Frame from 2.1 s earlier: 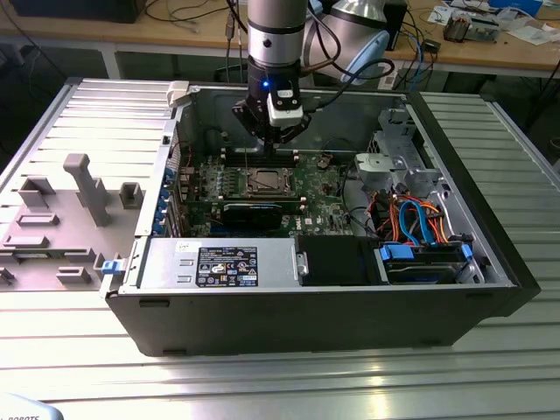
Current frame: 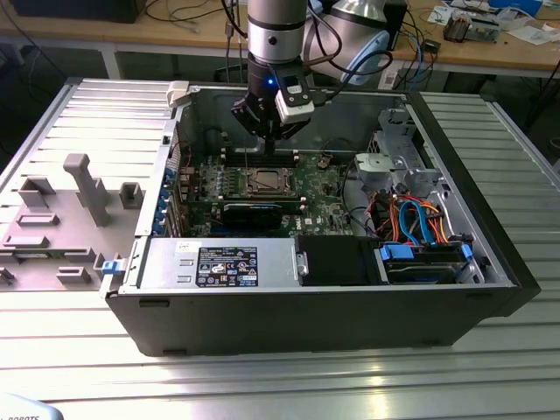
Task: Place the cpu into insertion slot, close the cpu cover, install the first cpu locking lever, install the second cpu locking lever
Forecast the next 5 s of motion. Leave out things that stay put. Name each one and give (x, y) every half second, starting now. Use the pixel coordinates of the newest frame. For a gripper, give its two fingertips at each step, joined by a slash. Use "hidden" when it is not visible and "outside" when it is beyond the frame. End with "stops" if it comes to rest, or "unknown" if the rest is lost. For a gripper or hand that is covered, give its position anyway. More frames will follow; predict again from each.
gripper: (270, 154)/(269, 154) (270, 154)/(269, 154) (269, 154)/(269, 154) (267, 154)/(266, 154) (265, 154)/(265, 154) (265, 154)/(264, 154) (265, 154)/(264, 154) (263, 154)/(262, 154) (260, 155)/(259, 155) (257, 156)/(256, 156) (246, 156)/(245, 156)

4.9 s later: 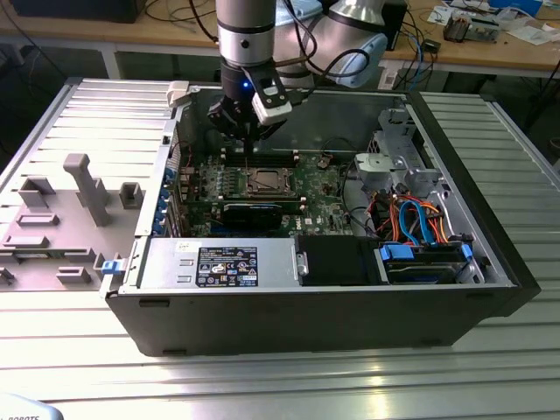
gripper: (248, 156)/(248, 156) (240, 155)/(240, 155) (240, 154)/(239, 154) (239, 151)/(239, 151) (239, 150)/(238, 150) (239, 149)/(238, 149) stops

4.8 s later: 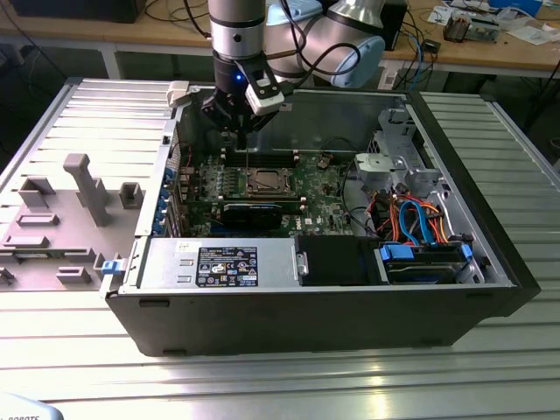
metal cpu locking lever: (248, 157) (251, 158) (255, 159) (258, 159) stops
gripper: (242, 148)/(242, 148) (243, 148)/(243, 148) (244, 148)/(244, 148) (247, 148)/(247, 148) (251, 148)/(251, 148) (253, 149)/(253, 149) (256, 151)/(256, 151) stops

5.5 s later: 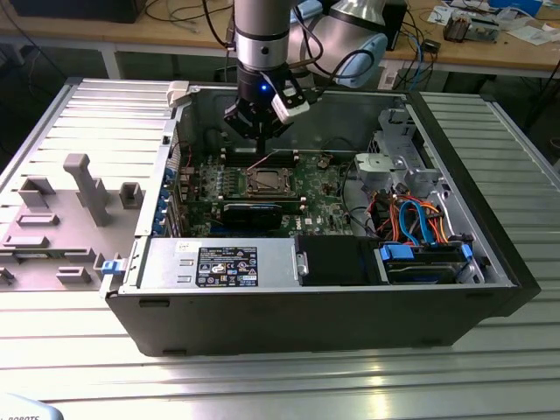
gripper: (260, 153)/(260, 153) (261, 153)/(261, 153) (263, 154)/(263, 154) (264, 155)/(264, 155) (265, 155)/(264, 156) (265, 155)/(265, 155) (266, 155)/(266, 155) (267, 155)/(267, 155) (269, 156)/(268, 156) (272, 158)/(272, 158) (273, 160)/(273, 160)

